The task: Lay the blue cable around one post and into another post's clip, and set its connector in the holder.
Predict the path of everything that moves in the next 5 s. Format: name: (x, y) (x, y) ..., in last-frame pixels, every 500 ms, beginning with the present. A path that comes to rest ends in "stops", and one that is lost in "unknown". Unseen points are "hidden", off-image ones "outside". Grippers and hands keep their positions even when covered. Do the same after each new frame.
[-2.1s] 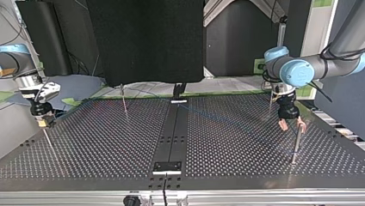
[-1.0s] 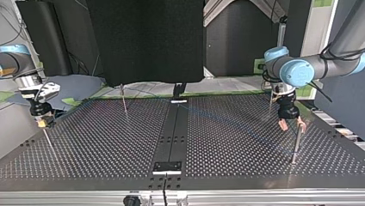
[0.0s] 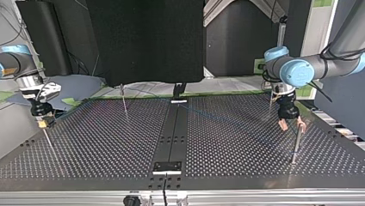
robot's left gripper: (291, 124) (291, 124) (291, 124) (291, 124) (291, 124) (291, 124) (290, 124) (293, 124) (289, 116) (296, 103) (319, 110)

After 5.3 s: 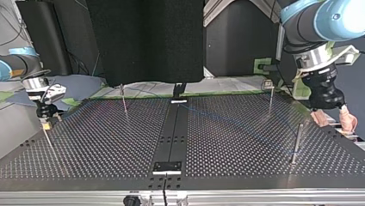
robot's left gripper: (331, 117) (324, 126) (317, 115) (310, 105) (307, 100) (306, 100) (304, 100) (304, 100) (304, 100) (304, 100) (293, 95)

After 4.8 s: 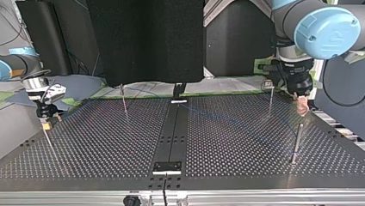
robot's left gripper: (300, 98) (269, 91) (237, 76) (226, 57) (215, 41) (209, 24) (191, 26) (182, 42) (190, 43) (204, 39) (204, 43)

